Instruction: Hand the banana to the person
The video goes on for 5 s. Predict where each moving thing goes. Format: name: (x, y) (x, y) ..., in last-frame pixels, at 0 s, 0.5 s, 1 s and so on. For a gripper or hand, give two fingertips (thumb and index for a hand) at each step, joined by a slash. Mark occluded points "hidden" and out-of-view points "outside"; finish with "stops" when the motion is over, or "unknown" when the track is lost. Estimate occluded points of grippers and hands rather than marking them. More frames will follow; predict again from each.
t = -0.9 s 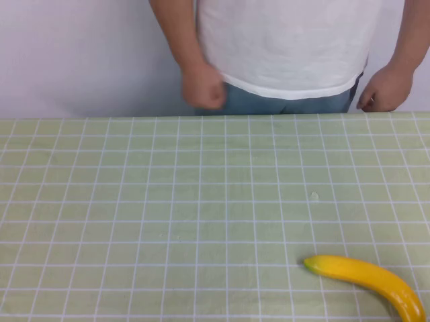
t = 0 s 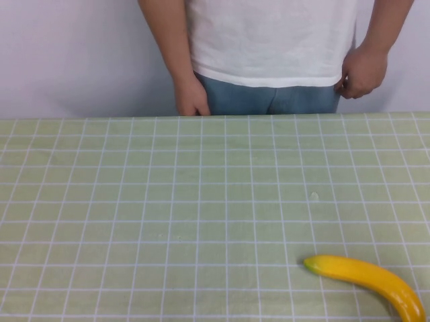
yellow banana: (376, 280) (376, 280) (376, 280) (376, 280) (376, 280) (376, 280) (376, 280) (376, 280) (374, 280) (368, 237) (341, 136)
black robot gripper: outside outside outside outside outside outside (428, 275)/(429, 262) (404, 292)/(419, 283) (388, 308)/(408, 296) (385, 270)/(404, 253) (364, 169)/(384, 153)
hand on the left: (206, 116)/(196, 121) (200, 113)/(194, 118) (195, 110)/(191, 116) (191, 109)/(189, 115) (194, 109)/(192, 115) (194, 109)/(192, 115) (195, 110)/(192, 115) (196, 111)/(193, 115) (200, 106)/(202, 111) (187, 108)/(214, 138) (169, 118)/(228, 185)

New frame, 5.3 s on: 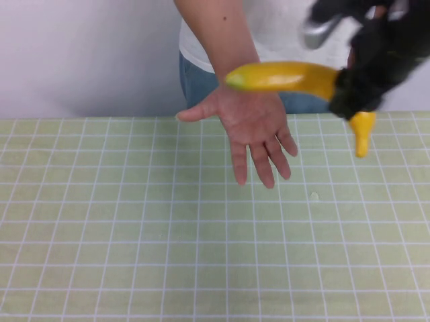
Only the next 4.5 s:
yellow banana: (311, 82) (269, 117) (257, 111) stops
black robot gripper: (338, 115)/(357, 98) (291, 148)/(308, 126) (294, 133)/(316, 119) (386, 99)/(404, 86) (427, 227)/(429, 213) outside outside outside outside outside
hand on the left: (177, 117)/(241, 184) (210, 114)/(228, 131) (202, 119)/(213, 111) (200, 119)/(213, 109) stops

